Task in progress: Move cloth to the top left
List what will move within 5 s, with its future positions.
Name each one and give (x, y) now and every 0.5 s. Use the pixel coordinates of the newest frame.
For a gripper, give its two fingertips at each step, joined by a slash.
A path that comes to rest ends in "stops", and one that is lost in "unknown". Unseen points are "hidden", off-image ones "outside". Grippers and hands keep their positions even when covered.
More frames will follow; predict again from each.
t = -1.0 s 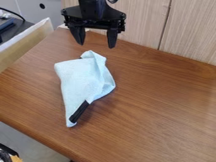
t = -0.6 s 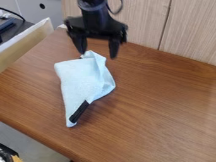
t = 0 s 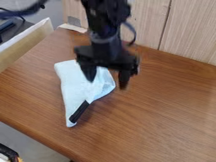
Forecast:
light blue cloth with black strip: (84, 84) (84, 84) (83, 85) (84, 81) (87, 75) (88, 66) (88, 47) (74, 48) (66, 50) (63, 52) (63, 52)
black robot gripper: (91, 82)/(123, 89) (80, 108)/(107, 117) (79, 113)/(93, 117) (83, 103)/(90, 105) (89, 82)/(96, 83) (92, 58)/(97, 59) (76, 23)/(81, 23) (59, 24)/(63, 24) (51, 32)/(55, 32) (46, 41)/(50, 40) (46, 44)/(50, 43)

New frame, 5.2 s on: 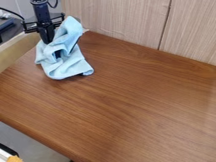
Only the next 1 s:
black robot gripper: (46, 44)/(50, 43) (39, 46)/(56, 40) (38, 45)/(59, 39)

